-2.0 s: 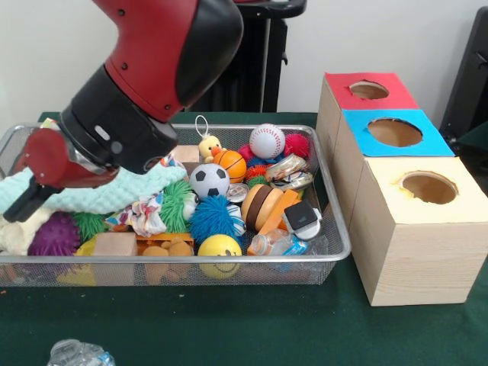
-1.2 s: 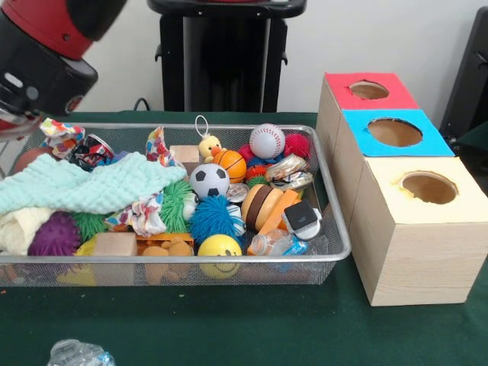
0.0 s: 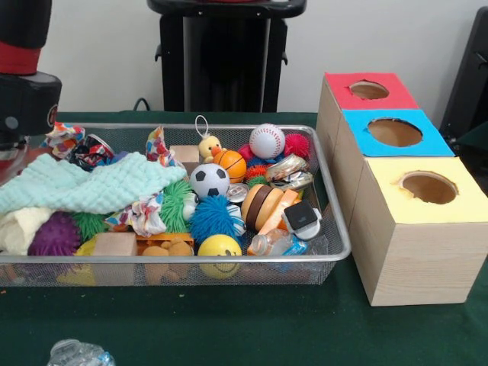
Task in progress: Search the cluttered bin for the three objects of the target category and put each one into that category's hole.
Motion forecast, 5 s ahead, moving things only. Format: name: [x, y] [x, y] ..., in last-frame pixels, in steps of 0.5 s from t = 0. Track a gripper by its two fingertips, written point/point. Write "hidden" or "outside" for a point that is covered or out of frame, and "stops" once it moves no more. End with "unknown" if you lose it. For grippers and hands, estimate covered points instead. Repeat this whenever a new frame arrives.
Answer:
gripper: outside [14, 274]/[14, 274] [32, 299]/[32, 299] [53, 332]/[53, 332] [56, 354]/[56, 354] outside outside outside outside outside [151, 334]/[151, 334]

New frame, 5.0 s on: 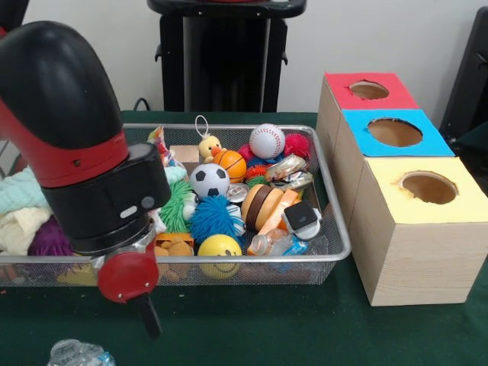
crushed clear plastic bottle: [80, 357] [80, 357] [80, 357] [80, 357] [80, 357] [80, 357] [80, 357] [80, 357] [80, 357] [76, 357] [56, 359]
gripper: [150, 331]/[150, 331] [126, 339]/[126, 339] [71, 361]/[71, 361] outside outside outside outside outside outside outside outside

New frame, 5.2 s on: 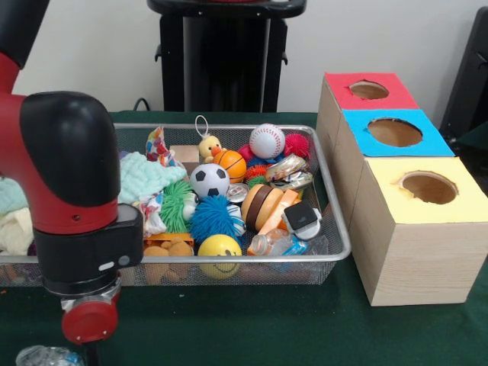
crushed clear plastic bottle: [48, 359] [24, 361] stops
gripper: outside [60, 364]/[60, 364] [72, 325]/[72, 325] [100, 271]/[100, 271] [40, 321]/[40, 321] outside outside outside outside outside outside

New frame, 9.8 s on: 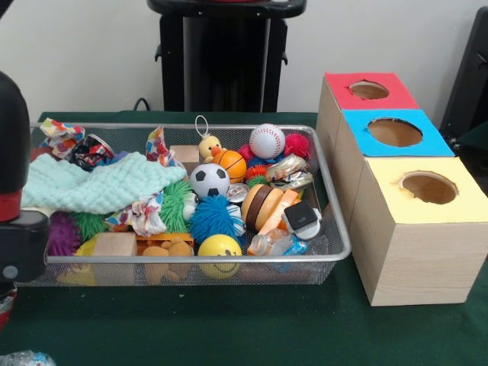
crushed clear plastic bottle: [24, 361] [26, 360] [33, 352] stops
gripper: outside outside outside outside outside outside outside [84, 348]/[84, 348] [28, 329]/[28, 329] outside outside

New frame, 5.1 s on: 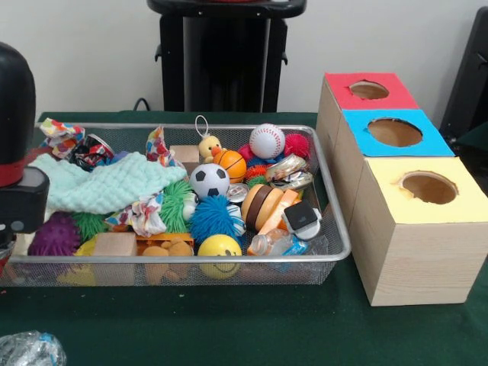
gripper: outside outside outside outside outside outside outside [86, 354]/[86, 354] [73, 315]/[73, 315] [46, 242]/[46, 242] outside

